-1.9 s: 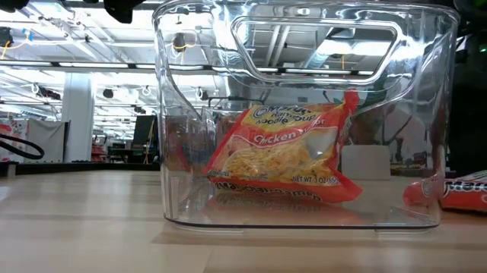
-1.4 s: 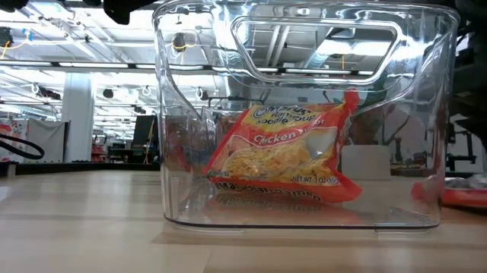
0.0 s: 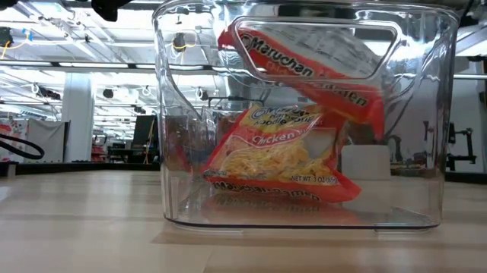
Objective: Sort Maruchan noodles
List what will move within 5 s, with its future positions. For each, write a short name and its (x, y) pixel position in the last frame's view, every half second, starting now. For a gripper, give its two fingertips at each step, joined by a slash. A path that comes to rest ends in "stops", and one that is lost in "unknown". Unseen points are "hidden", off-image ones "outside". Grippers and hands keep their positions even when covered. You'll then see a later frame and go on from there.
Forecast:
red Maruchan ramen packet: (307, 73) (304, 141) (303, 164) stops
robot's right gripper: (284, 23)/(285, 25) (277, 16)/(287, 36) (390, 51)/(395, 53) (355, 47)/(354, 67) outside/(306, 17) outside/(305, 10) outside/(306, 17) (308, 3)/(306, 20) (308, 4)/(307, 21) (306, 9)/(305, 25) (304, 15)/(305, 31)

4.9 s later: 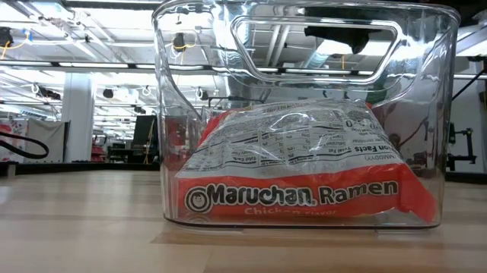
blue Maruchan ramen packet: hidden (64, 171) (61, 171) (58, 170) (58, 170) (66, 160) (96, 116) (126, 72) (168, 64) (213, 65) (258, 66)
robot's left gripper: outside outside (72, 136)/(72, 136) (74, 103)/(58, 101) (84, 135)/(31, 148) (73, 160)/(22, 180) (88, 156)/(87, 157) (117, 69)/(117, 69) (163, 36)/(163, 36) (234, 3)/(234, 3) (253, 49)/(253, 49)
robot's right gripper: (304, 15)/(305, 31) (304, 15)/(305, 31) (304, 14)/(305, 31) (304, 14)/(305, 31) (305, 19)/(306, 35) (306, 19)/(306, 35) (306, 21)/(307, 37) (306, 22)/(307, 38) stops

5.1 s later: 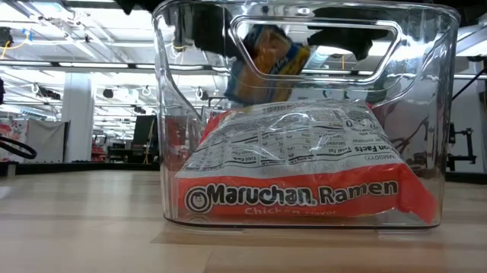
blue Maruchan ramen packet: (267, 67) (266, 91) (264, 115) (263, 139) stops
robot's left gripper: (255, 57)/(255, 57) (239, 68)/(239, 68) (239, 62)/(241, 64) (199, 15)/(195, 5) (142, 21)/(130, 8) (120, 22)/(120, 22) (118, 30)/(118, 30) (118, 27)/(118, 27) (118, 29)/(118, 29) (118, 45)/(118, 45) (118, 48)/(118, 48)
robot's right gripper: (307, 25)/(307, 41) (307, 24)/(307, 40) (307, 24)/(307, 40) (307, 24)/(307, 40) (307, 25)/(307, 40) (307, 25)/(307, 40) (308, 25)/(308, 40) (344, 53)/(344, 53) (347, 62)/(347, 62) (367, 61)/(367, 61) (379, 63)/(379, 64)

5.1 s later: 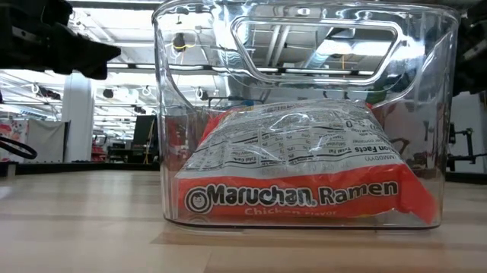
robot's left gripper: (118, 52)/(118, 52) (121, 70)/(121, 70) stops

